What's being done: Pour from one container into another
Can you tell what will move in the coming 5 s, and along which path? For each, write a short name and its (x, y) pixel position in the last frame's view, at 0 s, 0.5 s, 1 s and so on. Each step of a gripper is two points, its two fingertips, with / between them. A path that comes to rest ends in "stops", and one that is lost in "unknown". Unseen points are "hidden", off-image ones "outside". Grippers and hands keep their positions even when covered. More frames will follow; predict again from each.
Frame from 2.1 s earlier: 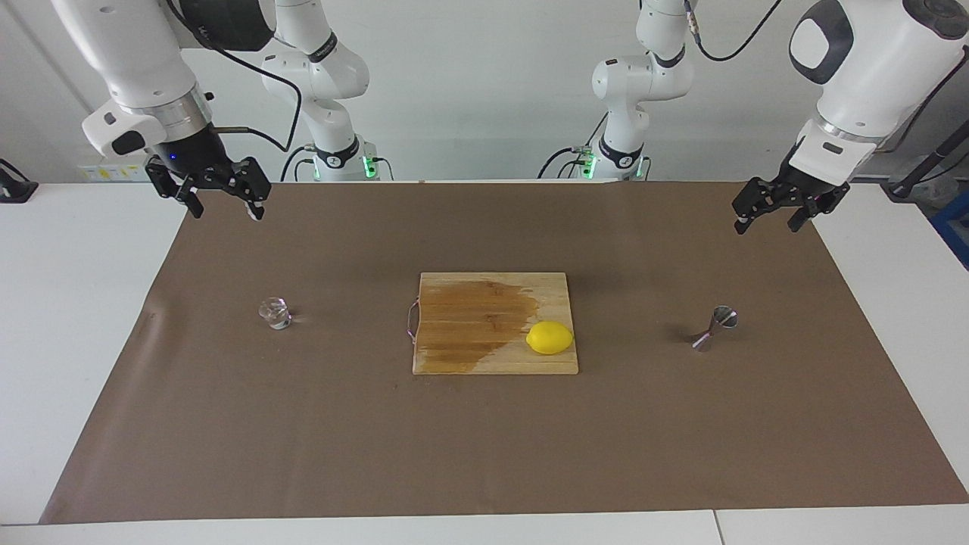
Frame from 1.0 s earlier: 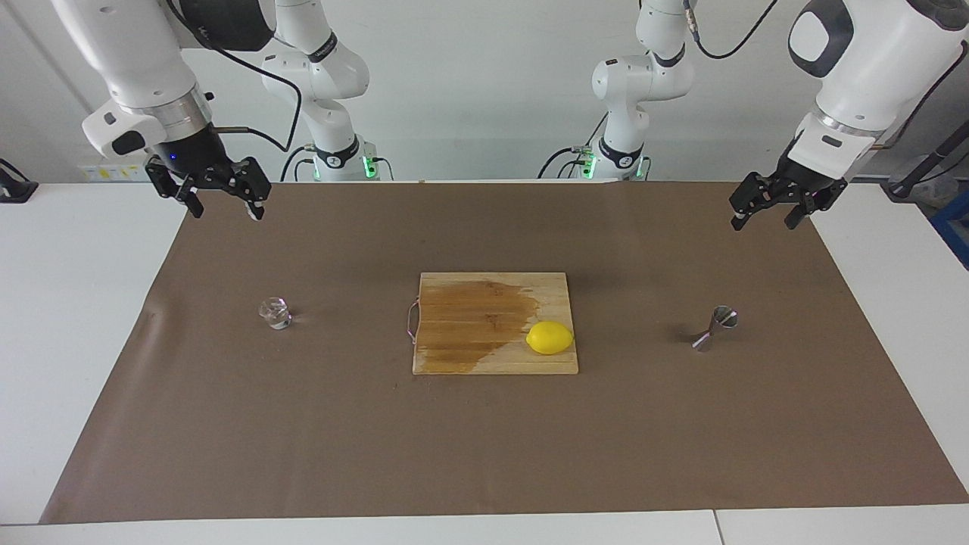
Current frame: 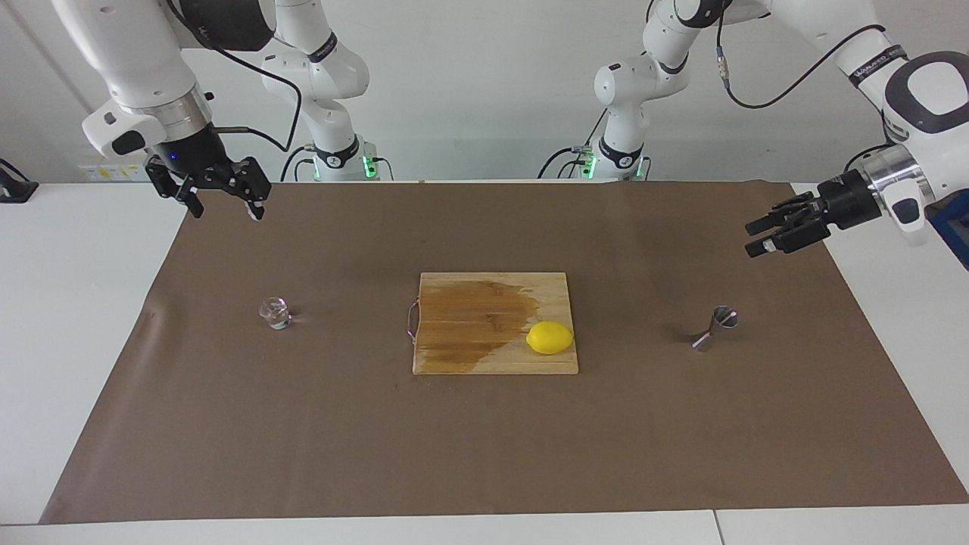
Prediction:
robot's left gripper: (752, 251)/(750, 231) (751, 266)/(737, 233) (764, 297)/(745, 260) (764, 307)/(743, 268) (761, 321)/(741, 281) (760, 330)/(740, 289) (753, 338)/(735, 297) (751, 337)/(734, 296) (743, 339)/(727, 298) stops
robot's right gripper: (201, 213)/(258, 215) (201, 213)/(258, 215) (201, 213)/(258, 215) (201, 213)/(258, 215) (201, 213)/(258, 215) (201, 213)/(258, 215) (201, 213)/(258, 215) (201, 213)/(258, 215) (201, 213)/(258, 215) (197, 214)/(254, 216) (187, 193)/(243, 200)

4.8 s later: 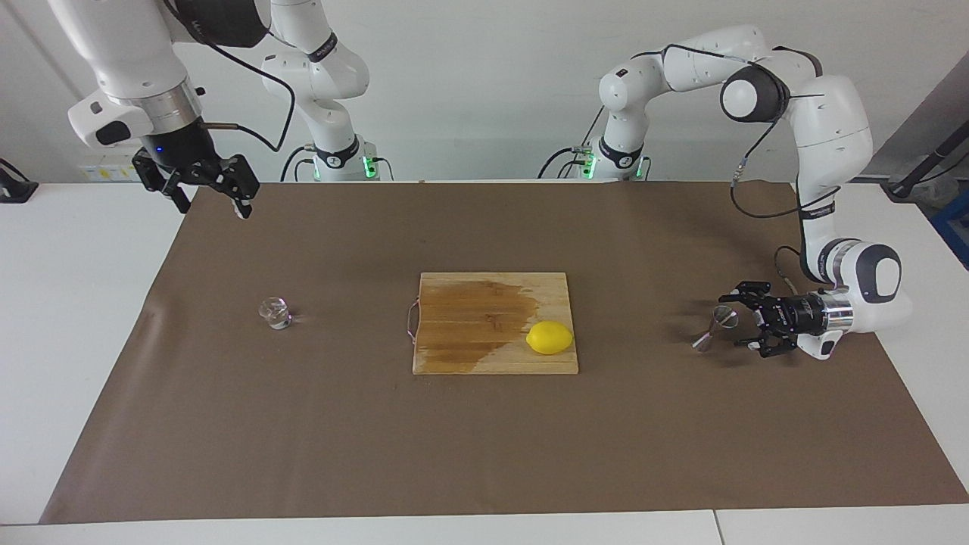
metal jigger: (715, 329) (715, 329) (715, 329) (715, 329) (715, 329) (715, 329) (715, 329) (714, 329) (704, 331) (677, 327) (628, 321)
robot's left gripper: (738, 342)/(723, 302) (733, 343)/(719, 302) (735, 343)/(721, 302) (735, 342)/(722, 304) (734, 340)/(722, 307) (732, 337)/(721, 310) (729, 335)/(721, 313) (728, 334)/(720, 314) (724, 336)/(716, 315) (708, 330)/(698, 308) (650, 322)/(642, 299)
robot's right gripper: (188, 209)/(245, 213) (181, 176)/(237, 184) (183, 177)/(239, 185) (183, 176)/(238, 184) (183, 176)/(238, 184) (183, 176)/(238, 184) (183, 176)/(238, 184) (183, 176)/(238, 184) (183, 176)/(238, 184) (181, 176)/(236, 184) (161, 176)/(217, 181)

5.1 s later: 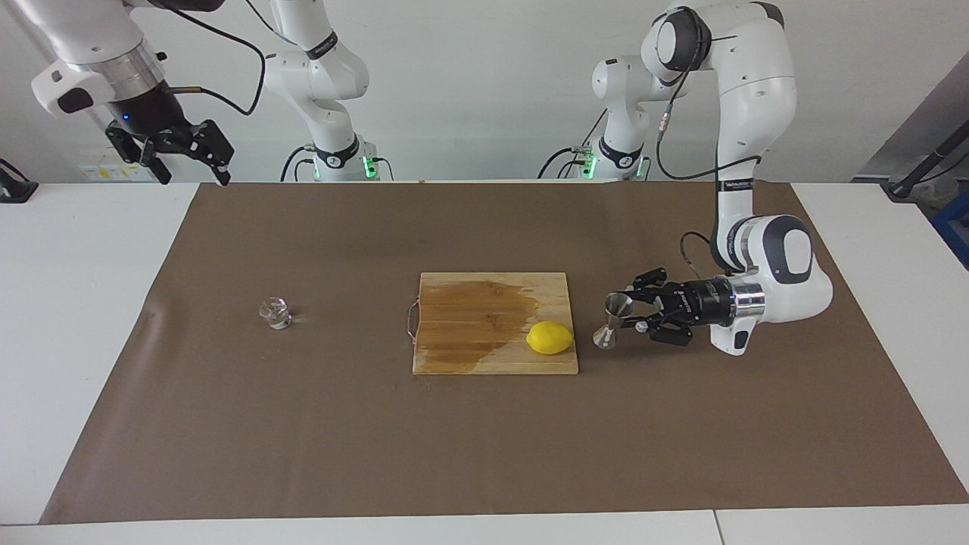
metal jigger: (612, 319) (553, 314) (516, 310) (492, 308) (494, 309) stops
robot's left gripper: (628, 322)/(620, 299) (562, 315)/(555, 293) (522, 313)/(516, 292) (495, 308)/(488, 289) (500, 310)/(493, 291) (503, 311)/(495, 293) (502, 311)/(494, 294) (500, 312)/(493, 295) (500, 313)/(492, 296) (503, 318)/(492, 294) (509, 322)/(494, 288)
robot's right gripper: (167, 179)/(223, 181) (173, 195)/(227, 174) (175, 216)/(220, 182) (203, 253)/(237, 213) (225, 293)/(247, 252) (255, 318)/(270, 279) (268, 327)/(281, 288) (269, 337)/(281, 298) (273, 336)/(284, 302) (279, 330)/(285, 310) (277, 332)/(284, 312)

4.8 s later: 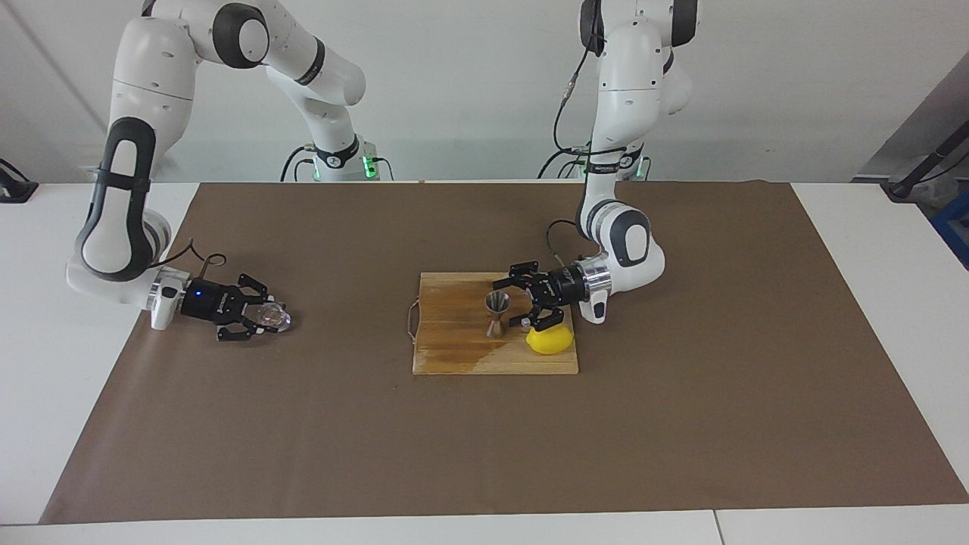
small clear glass: (274, 316) (293, 306) (313, 295) (341, 287) (399, 288) (433, 282) (460, 286) (474, 287) (481, 283) stops
robot's left gripper: (509, 322)/(494, 288) (518, 322)/(503, 288) (591, 318)/(579, 285) (653, 298)/(651, 270) (702, 281)/(719, 263) (738, 283)/(775, 278) (737, 295)/(781, 294) (739, 276)/(783, 273) (729, 265)/(774, 262) (731, 245)/(777, 244) (743, 224)/(788, 221)
robot's right gripper: (278, 330)/(285, 310) (276, 330)/(283, 309) (287, 311)/(295, 289) (349, 304)/(354, 282) (402, 307)/(407, 284) (439, 300)/(444, 278) (459, 306)/(464, 285) (473, 309)/(477, 289) (480, 300)/(483, 279) stops

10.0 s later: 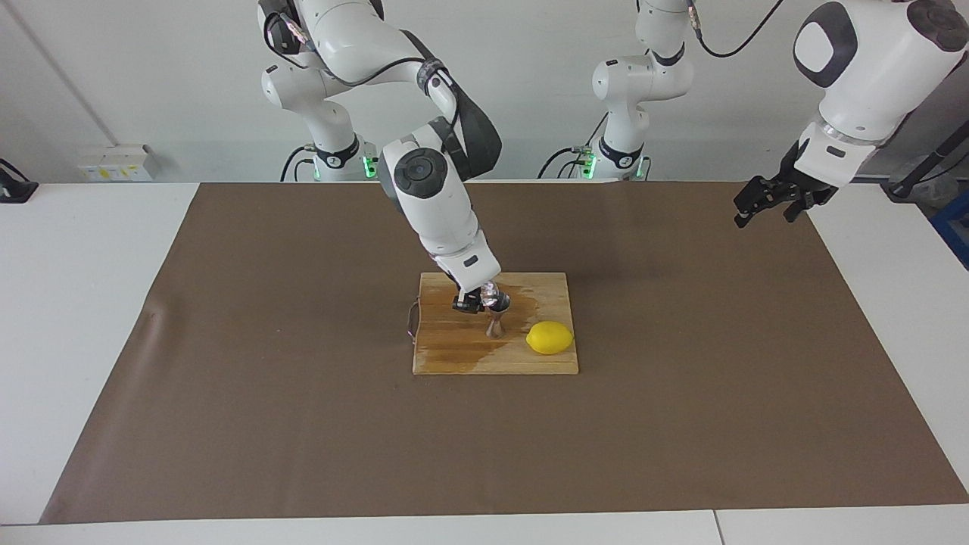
small clear glass: (489, 294) (489, 294) (492, 294) (494, 293) (494, 292) (481, 298) (450, 310) (360, 326) (306, 310) (283, 311) (267, 319)
robot's right gripper: (480, 309)/(486, 288) (479, 308)/(485, 287) (481, 307)/(486, 285) (486, 305)/(491, 284) (484, 305)/(489, 284) (482, 308)/(489, 287) (445, 329)/(454, 305) (358, 349)/(366, 325) (313, 324)/(318, 302) (298, 319)/(301, 299) (269, 334)/(275, 314)

